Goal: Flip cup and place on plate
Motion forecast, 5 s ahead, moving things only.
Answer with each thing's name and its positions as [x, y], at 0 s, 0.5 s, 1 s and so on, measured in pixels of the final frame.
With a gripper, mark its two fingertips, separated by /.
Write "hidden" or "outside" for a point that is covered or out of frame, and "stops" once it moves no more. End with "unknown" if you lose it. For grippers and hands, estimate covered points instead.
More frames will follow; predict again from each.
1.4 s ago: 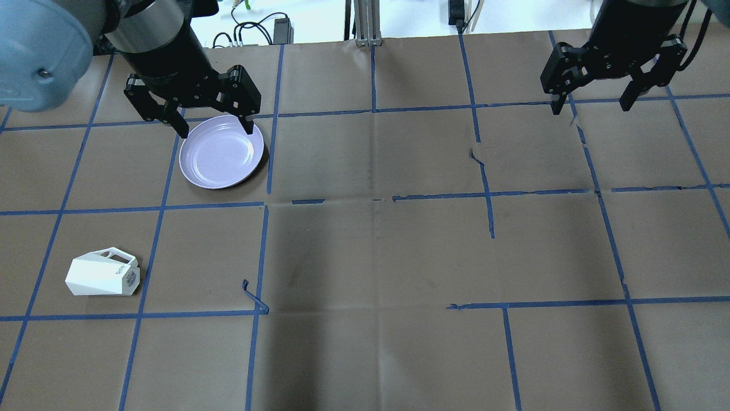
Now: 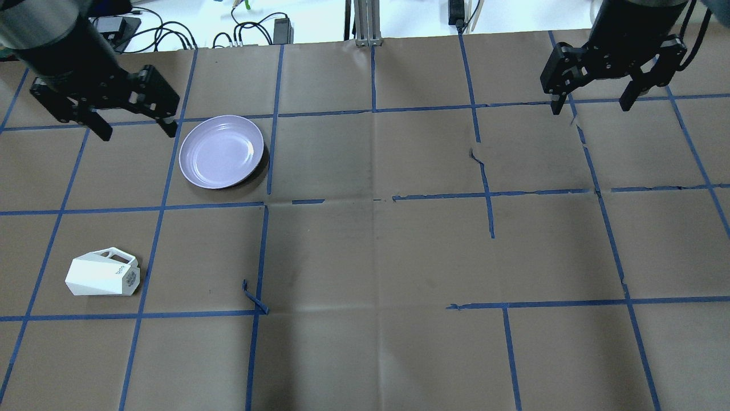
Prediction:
white faceted cup: [103, 273] [103, 273] [103, 273] [103, 273] [103, 273] [103, 273] [103, 272] [104, 271] [91, 265] [72, 256] [50, 235]
robot's left gripper: [62, 144]/[119, 141] outside/[0, 177] outside [6, 235]/[14, 235] [61, 249]/[52, 246] [86, 262]/[68, 259] [94, 263]/[69, 256] [97, 263]/[73, 255] [94, 261]/[89, 260] [77, 253]/[76, 253] [31, 219]/[31, 218]

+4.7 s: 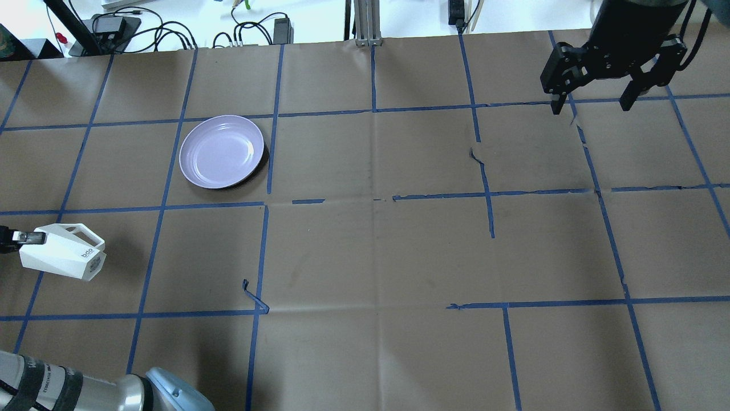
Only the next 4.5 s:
white faceted cup: [63, 252] [39, 220] [41, 180] [110, 119] [146, 92] [193, 109] [216, 133] [218, 139] stops
robot's left gripper: [55, 241]/[54, 240] [29, 188]/[29, 188] [74, 128]/[75, 127] [134, 98]/[136, 98] [164, 72]/[166, 72] [211, 93]/[212, 93] [234, 118]/[236, 118] [231, 126]/[235, 127] [210, 116]/[241, 120] [182, 111]/[227, 115]

